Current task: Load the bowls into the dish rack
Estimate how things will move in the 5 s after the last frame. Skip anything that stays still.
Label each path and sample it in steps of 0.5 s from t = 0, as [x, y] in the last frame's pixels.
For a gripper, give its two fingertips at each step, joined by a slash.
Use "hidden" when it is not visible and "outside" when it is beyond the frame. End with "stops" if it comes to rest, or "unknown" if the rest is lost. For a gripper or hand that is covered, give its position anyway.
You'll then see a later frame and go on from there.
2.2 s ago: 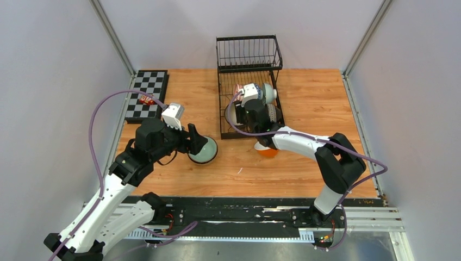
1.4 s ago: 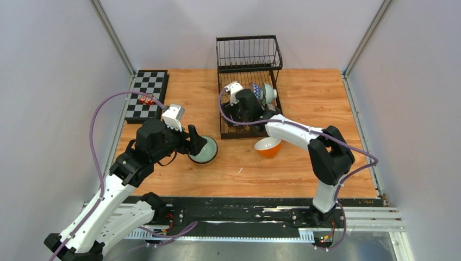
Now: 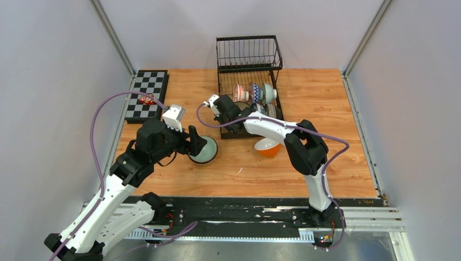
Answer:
dark blue bowl with beige inside: [238, 113] [238, 120] [235, 137] [229, 159] [226, 165] [226, 165] [225, 159] [219, 151] [214, 140] [214, 134] [212, 133]
robot's left gripper: [190, 135]/[206, 140] [184, 137]/[201, 141] [181, 135]/[198, 138] [200, 141]/[214, 146] [212, 157]/[223, 165] [220, 162]/[220, 162] [219, 155]/[219, 155] [208, 143]/[209, 143] [204, 135]/[205, 135] [204, 127]/[205, 127] [203, 125]/[204, 125]
robot's right gripper: [229, 123]/[230, 123] [231, 125]/[231, 125] [230, 143]/[230, 142] [230, 179]/[230, 178] [233, 186]/[233, 186] [230, 185]/[230, 184] [234, 176]/[233, 157] [237, 148]/[255, 129] [231, 138]/[250, 127] [222, 140]/[237, 128] [218, 138]/[232, 125]

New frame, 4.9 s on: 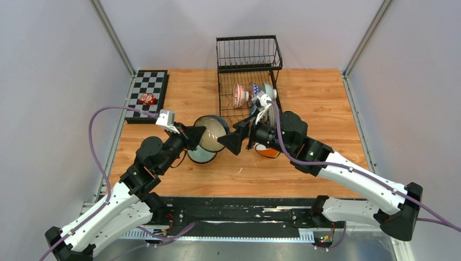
dark blue bowl with beige inside: [212, 133] [212, 132] [214, 131] [216, 130] [217, 129] [217, 129] [218, 129] stops
robot's left gripper: [203, 125]/[204, 126] [204, 123]/[205, 123] [206, 122]/[207, 122] [209, 121]/[210, 121] [211, 120]/[212, 120] [212, 120]/[212, 120] [213, 119]/[213, 120] [213, 119]/[213, 120] [214, 119]/[214, 119] [214, 118]/[215, 118] [215, 117]/[218, 118]

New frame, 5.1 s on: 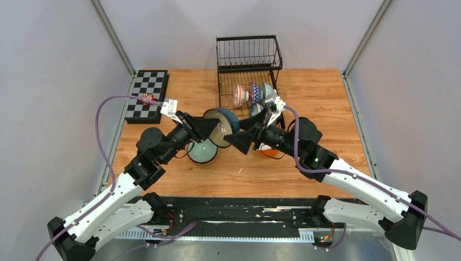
dark blue bowl with beige inside: [221, 128] [223, 126] [228, 122] [233, 116] [237, 112] [239, 110] [244, 107] [246, 107] [243, 112] [241, 115] [240, 115]
robot's left gripper: [215, 117]/[219, 118] [211, 118]/[220, 120] [203, 116]/[216, 118] [192, 118]/[207, 119] [187, 124]/[203, 127] [183, 125]/[200, 130] [177, 127]/[194, 132] [176, 129]/[194, 134] stops
robot's right gripper: [225, 135]/[233, 123] [226, 133]/[236, 122] [228, 129]/[239, 119] [231, 120]/[244, 114] [233, 116]/[246, 112] [232, 112]/[246, 108] [235, 110]/[249, 105] [236, 110]/[251, 105] [235, 115]/[250, 109] [233, 118]/[248, 112] [231, 118]/[245, 113]

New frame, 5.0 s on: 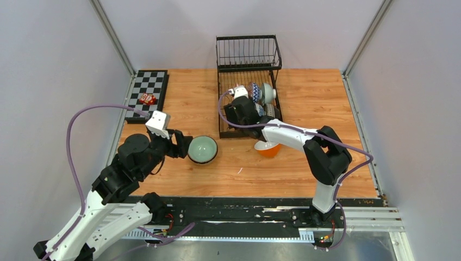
orange bowl with white inside: [268, 147] [268, 147] [268, 147] [268, 147] [268, 147] [268, 147] [268, 147] [268, 147] [270, 148] [276, 155] [272, 157]
robot's left gripper: [175, 130]/[192, 136] [175, 130]/[192, 136] [175, 130]/[192, 136] [175, 130]/[192, 136] [174, 130]/[192, 136] [180, 134]/[198, 137] [187, 144]/[204, 146] [191, 150]/[208, 152] stops
robot's right gripper: [231, 118]/[245, 113] [230, 118]/[245, 115] [230, 118]/[245, 115] [230, 113]/[248, 110] [234, 108]/[255, 105] [247, 123]/[267, 116] [255, 143]/[272, 134] [250, 153]/[264, 140] [258, 158]/[266, 150] [261, 162]/[267, 156] [265, 165]/[266, 165]

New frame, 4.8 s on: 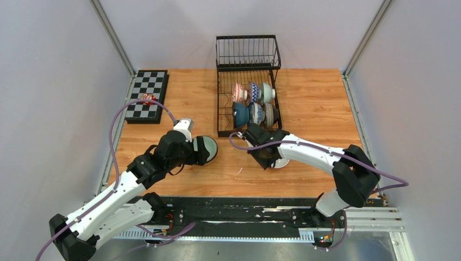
dark blue bowl with beige inside: [241, 115] [241, 115] [241, 115] [241, 115] [241, 115] [241, 115] [241, 115] [241, 115] [241, 115] [243, 116] [252, 121]
orange bowl with white inside: [276, 155] [263, 162] hidden [237, 175] stops
blue and white floral bowl: [256, 115] [256, 115] [256, 115] [256, 115] [256, 115] [256, 115] [256, 115] [256, 115] [256, 115] [259, 115] [267, 118]
robot's left gripper: [192, 151]/[209, 153] [186, 150]/[203, 153] [173, 146]/[192, 148] [167, 146]/[187, 147] [166, 145]/[186, 147] [165, 144]/[187, 147] [166, 143]/[188, 148] stops
robot's right gripper: [264, 166]/[267, 163] [256, 170]/[256, 170] [237, 184]/[237, 184] [228, 189]/[231, 184] [224, 174]/[231, 165] [214, 141]/[231, 128] [208, 126]/[226, 117] [205, 119]/[219, 114] [209, 119]/[220, 115] [217, 116]/[218, 116] [229, 125]/[229, 125]

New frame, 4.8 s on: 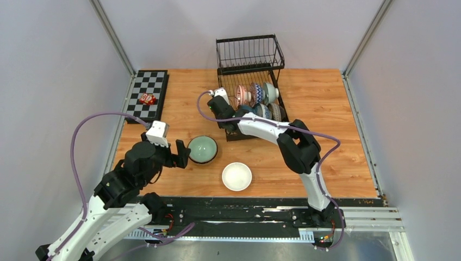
dark blue bowl with beige inside: [247, 118] [262, 128] [277, 138] [283, 141] [284, 141] [284, 141] [284, 141] [284, 142] [283, 141] [282, 139] [284, 132]
black wire dish rack: [253, 88] [259, 98] [265, 109] [268, 113] [269, 113] [269, 113] [269, 113] [268, 113] [266, 114] [263, 113] [261, 110]
red and white patterned bowl: [243, 96] [250, 108] [257, 121] [260, 127] [261, 128] [261, 128] [261, 128] [261, 128] [259, 129] [256, 129] [256, 126]
blue zigzag patterned bowl: [258, 94] [263, 104] [267, 114] [270, 118] [271, 119] [271, 119] [271, 119] [271, 119] [269, 120] [265, 119] [264, 114]
small pale green bowl: [271, 93] [275, 100] [278, 107] [280, 111] [281, 111] [281, 111] [281, 111] [281, 111] [278, 111] [273, 109] [268, 103]
blue and white floral bowl: [263, 115] [275, 123] [288, 131] [293, 134] [293, 134] [293, 134] [293, 134] [293, 134] [292, 133] [290, 130] [288, 120]
grey-brown patterned bowl: [276, 114] [287, 119] [298, 125] [302, 127] [303, 127] [303, 127] [303, 127] [303, 127] [301, 126] [297, 122] [293, 113]
robot's left gripper: [167, 143]/[190, 148] [173, 142]/[195, 144] [184, 129]/[206, 129] [193, 114]/[212, 113] [207, 106]/[223, 104] [217, 104]/[230, 103] [227, 107]/[230, 107] [227, 107]/[230, 107] [224, 110]/[227, 110] [219, 113]/[222, 112] [216, 116]/[218, 115]
robot's right gripper: [223, 120]/[224, 120] [241, 137]/[241, 137] [258, 153]/[258, 153] [267, 157]/[267, 157] [270, 157]/[270, 157] [278, 156]/[288, 153] [286, 160]/[301, 161] [286, 161]/[300, 165] [287, 161]/[294, 164] [294, 159]/[295, 159] [300, 147]/[301, 148]

